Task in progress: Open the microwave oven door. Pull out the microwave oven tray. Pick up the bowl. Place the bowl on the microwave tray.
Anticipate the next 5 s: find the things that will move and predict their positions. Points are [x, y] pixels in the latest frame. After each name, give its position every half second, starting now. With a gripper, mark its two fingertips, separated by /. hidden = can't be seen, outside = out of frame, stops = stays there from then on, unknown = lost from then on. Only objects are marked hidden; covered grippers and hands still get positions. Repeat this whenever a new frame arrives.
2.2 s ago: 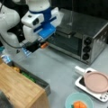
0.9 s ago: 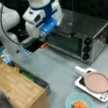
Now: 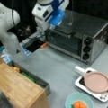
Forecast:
oven door with glass window: [64, 41] [64, 41] [64, 41] [64, 41] [64, 41] [64, 41] [64, 41] [62, 42] [60, 44] [57, 50] [55, 58]
gripper: [52, 27]/[62, 17] [58, 21]/[67, 11] [64, 20]/[73, 10] [65, 24]/[74, 14] [63, 25]/[72, 15] [64, 26]/[73, 16] [65, 30]/[73, 20] [62, 36]/[70, 25] [61, 39]/[68, 28] [52, 51]/[58, 38] [51, 57]/[56, 44]

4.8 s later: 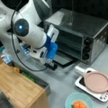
oven door with glass window: [55, 56] [55, 59] stops
gripper: [50, 56]/[56, 43] [52, 60]/[57, 48] [46, 64]/[49, 50] [48, 62]/[48, 48] [54, 58]/[51, 45] [58, 56]/[55, 43] [64, 52]/[61, 40] [66, 52]/[64, 39] [67, 51]/[64, 39] [68, 51]/[64, 39] [69, 49]/[65, 38]

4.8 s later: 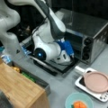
metal oven tray: [69, 40] [69, 40] [69, 40] [69, 40] [68, 41] [65, 44] stops
gripper: [68, 50]/[65, 39] [69, 49]/[65, 38] [68, 46]/[66, 41] [68, 44]/[67, 43] [65, 46]/[64, 44] [58, 49]/[58, 48] [58, 49]/[58, 48] [58, 50]/[58, 48] [60, 54]/[57, 43] [63, 52]/[60, 41] [63, 51]/[61, 42]

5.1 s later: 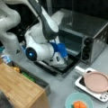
metal oven tray: [66, 44] [66, 43] [66, 43] [66, 43] [66, 43] [66, 43] [66, 43] [66, 43] [67, 42] [67, 41] [66, 42]
gripper: [63, 51]/[61, 43] [62, 47]/[62, 47] [62, 47]/[62, 47] [60, 50]/[59, 47] [60, 53]/[58, 42] [62, 53]/[60, 41] [65, 51]/[63, 40] [66, 51]/[64, 39] [65, 48]/[64, 43] [65, 46]/[65, 45] [63, 47]/[63, 46]

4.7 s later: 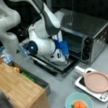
metal oven tray: [67, 41] [65, 43] [64, 44] [64, 44] [64, 45] [63, 45] stops
gripper: [65, 46]/[65, 45] [62, 48]/[61, 46] [60, 49]/[60, 47] [60, 49]/[59, 48] [59, 50]/[59, 48] [59, 50]/[59, 49] [58, 52]/[58, 46] [56, 57]/[55, 44] [51, 54]/[54, 41] [52, 48]/[59, 37] [50, 52]/[60, 41]

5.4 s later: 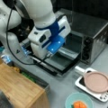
gripper: [51, 56]/[63, 46] [54, 70]/[66, 58] [63, 79]/[74, 65] [63, 93]/[75, 77] [66, 106]/[78, 90] outside/[80, 95] outside/[80, 102] outside outside outside outside

